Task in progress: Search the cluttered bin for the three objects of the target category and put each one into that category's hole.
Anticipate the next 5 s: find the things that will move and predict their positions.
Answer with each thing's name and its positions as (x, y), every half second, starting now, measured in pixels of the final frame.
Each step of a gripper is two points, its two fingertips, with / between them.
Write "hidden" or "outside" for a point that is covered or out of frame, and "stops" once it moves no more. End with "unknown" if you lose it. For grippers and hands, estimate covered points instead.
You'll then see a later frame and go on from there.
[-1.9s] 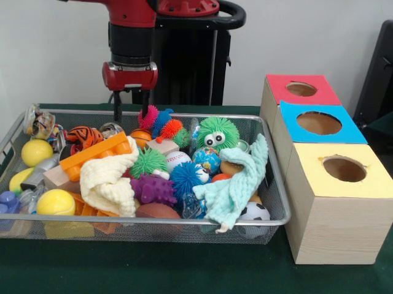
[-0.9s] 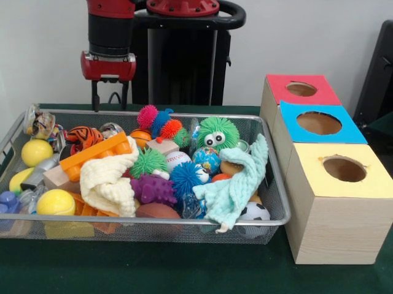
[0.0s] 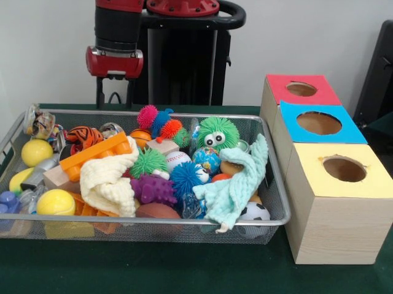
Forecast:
crushed gold and silver can: (39, 122) (39, 122) (39, 122) (39, 122) (38, 122) (34, 122) (34, 122) (32, 122) (31, 122) stops
crushed black and silver can: (71, 140) (71, 140) (71, 140) (71, 140) (71, 140) (67, 139) (65, 137) (64, 139) stops
gripper: (122, 108)/(102, 109) (121, 112)/(102, 113) (115, 119)/(96, 120) (100, 124)/(82, 125) (91, 129)/(73, 130) (80, 131)/(62, 132) (73, 132)/(55, 133) (67, 132)/(49, 132) (67, 132)/(49, 132) (65, 130)/(48, 131) (62, 128)/(46, 129)

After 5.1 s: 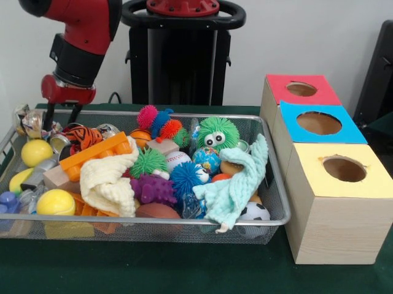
gripper: (63, 129)/(46, 130) (66, 140)/(48, 141) (66, 140)/(49, 141) (51, 140)/(51, 140) (50, 141)/(50, 141) (53, 141)/(53, 141) (54, 129)/(54, 129) (57, 114)/(57, 114) (65, 105)/(65, 105) (75, 106)/(75, 106) (86, 116)/(86, 116)

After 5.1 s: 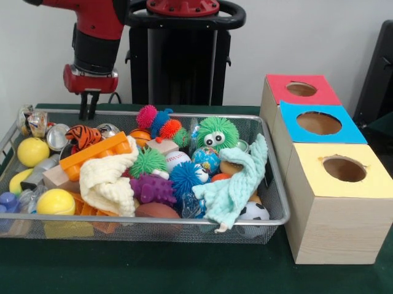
gripper: (85, 119)/(85, 119) (74, 126)/(74, 126) (55, 130)/(55, 130) (47, 134)/(47, 134) (46, 134)/(45, 134) (49, 137)/(30, 137) (49, 136)/(30, 137) (45, 137)/(31, 137) (34, 138)/(34, 138) (37, 140)/(37, 140) (43, 142)/(43, 142)

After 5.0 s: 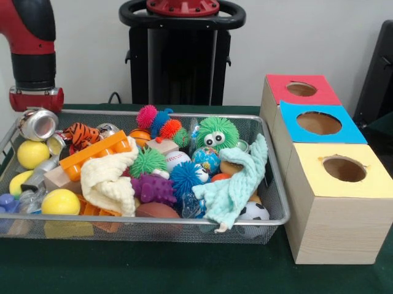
crumpled polka-dot paper: hidden (49, 146) (62, 142) (63, 141) (60, 139) (48, 139) (36, 130) (40, 105) (66, 87) (108, 80) (126, 73)
crushed gold and silver can: (38, 125) (36, 127) (37, 129) (49, 134) (52, 136) hidden (53, 137) stops
crushed black and silver can: (60, 143) (67, 138) (90, 124) (94, 117) (85, 130) (80, 137) stops
gripper: (43, 142)/(43, 142) (56, 148)/(56, 148) (80, 144)/(80, 144) (76, 140)/(76, 140) (72, 139)/(72, 139) (55, 133)/(55, 133) (35, 114)/(35, 114) (44, 87)/(44, 87) (67, 69)/(67, 69) (120, 62)/(120, 62) (130, 55)/(130, 55)

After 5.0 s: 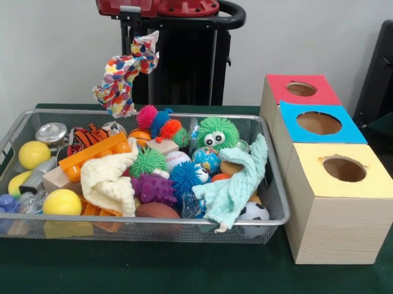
crumpled polka-dot paper: (126, 74) (131, 68) (167, 65) (202, 69) (224, 70) (250, 55) (286, 43) (313, 41) (320, 57) (316, 77) (315, 90)
gripper: (130, 55)/(130, 55) (139, 48)/(139, 48) (179, 45)/(179, 45) (213, 53)/(213, 53) (229, 52)/(229, 52) (257, 34)/(257, 34) (292, 18)/(292, 18) (322, 17)/(322, 17) (324, 39)/(324, 39) (318, 59)/(318, 59) (317, 73)/(317, 73)

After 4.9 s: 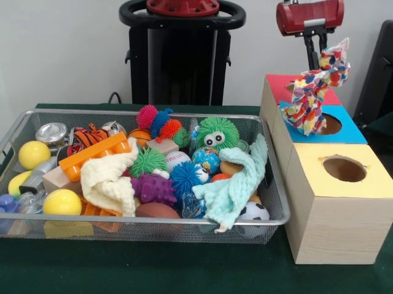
crumpled polka-dot paper: (315, 89) (322, 98) (335, 101) (347, 98) (346, 126) (338, 142) (338, 149) (344, 154) (350, 159) (349, 161) (339, 163)
gripper: (317, 71)/(317, 71) (324, 86)/(324, 86) (340, 86)/(340, 86) (348, 78)/(348, 78) (349, 104)/(349, 104) (335, 130)/(335, 130) (323, 145)/(323, 145) (337, 150)/(337, 150) (356, 156)/(356, 156) (322, 173)/(322, 173) (321, 180)/(321, 180)

